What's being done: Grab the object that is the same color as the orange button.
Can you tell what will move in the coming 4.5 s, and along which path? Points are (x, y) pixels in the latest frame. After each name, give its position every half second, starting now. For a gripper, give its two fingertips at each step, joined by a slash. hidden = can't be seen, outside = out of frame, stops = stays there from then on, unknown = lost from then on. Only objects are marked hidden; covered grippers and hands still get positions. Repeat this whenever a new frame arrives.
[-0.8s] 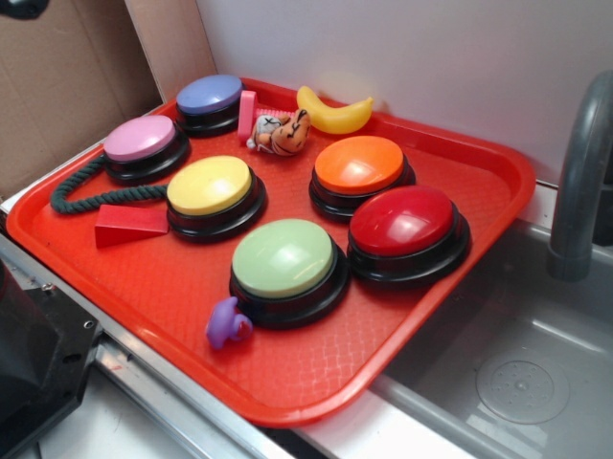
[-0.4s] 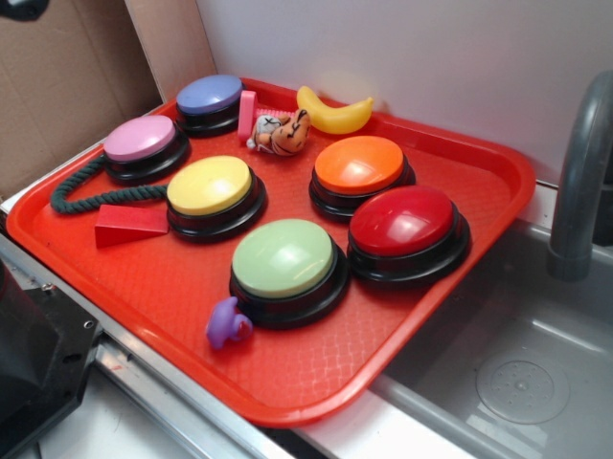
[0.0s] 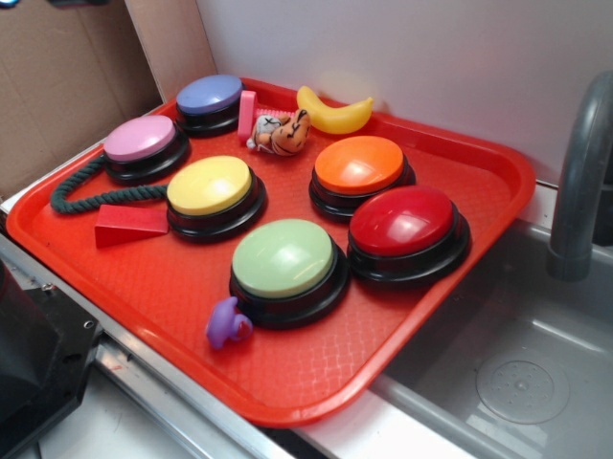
orange tiger toy: (280, 134) (280, 134) (280, 134) (280, 134) (280, 134) (283, 133) (282, 133) (239, 99) (179, 99) (130, 99)
robot's right gripper: (24, 13)/(94, 11) (135, 60)/(215, 44) (200, 109)/(268, 84) (240, 140)/(303, 119) (262, 151)/(324, 133) (272, 157)/(322, 144) (274, 155)/(310, 147) (235, 113)/(271, 107) (179, 93)/(213, 94) (145, 137)/(177, 142)

